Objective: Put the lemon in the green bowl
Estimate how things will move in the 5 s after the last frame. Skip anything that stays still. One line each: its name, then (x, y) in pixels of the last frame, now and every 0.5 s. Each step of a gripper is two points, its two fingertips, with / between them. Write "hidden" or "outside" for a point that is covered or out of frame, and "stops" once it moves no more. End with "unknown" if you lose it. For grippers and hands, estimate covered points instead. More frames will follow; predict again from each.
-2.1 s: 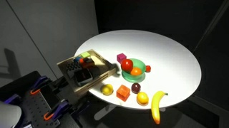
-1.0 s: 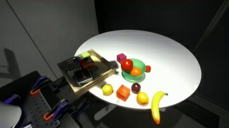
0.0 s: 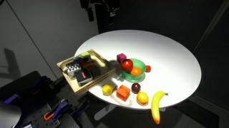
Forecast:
gripper: (110, 25)/(93, 22) (117, 40)/(100, 36) (121, 51)/(105, 47) (121, 53)/(104, 49) (120, 56)/(104, 52) (115, 72)/(100, 65) (110, 85)/(97, 77) (112, 93)/(99, 85) (112, 93)/(100, 86) (113, 92)/(100, 85) (110, 94)/(102, 89)

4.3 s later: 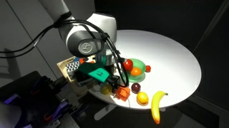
yellow lemon: (106, 89) (107, 88) (108, 87) (109, 86) (117, 78) (124, 71) (129, 67) (134, 65) (134, 67) (134, 70) (134, 71)
gripper: (113, 92)/(100, 85) (112, 93)/(100, 86) (111, 94)/(103, 89) (113, 91)/(105, 86) (119, 82)/(111, 78) (128, 74)/(119, 70) (133, 70)/(124, 66) (138, 69)/(130, 65) (140, 69)/(127, 63) (136, 69)/(123, 63) (129, 67)/(115, 60)

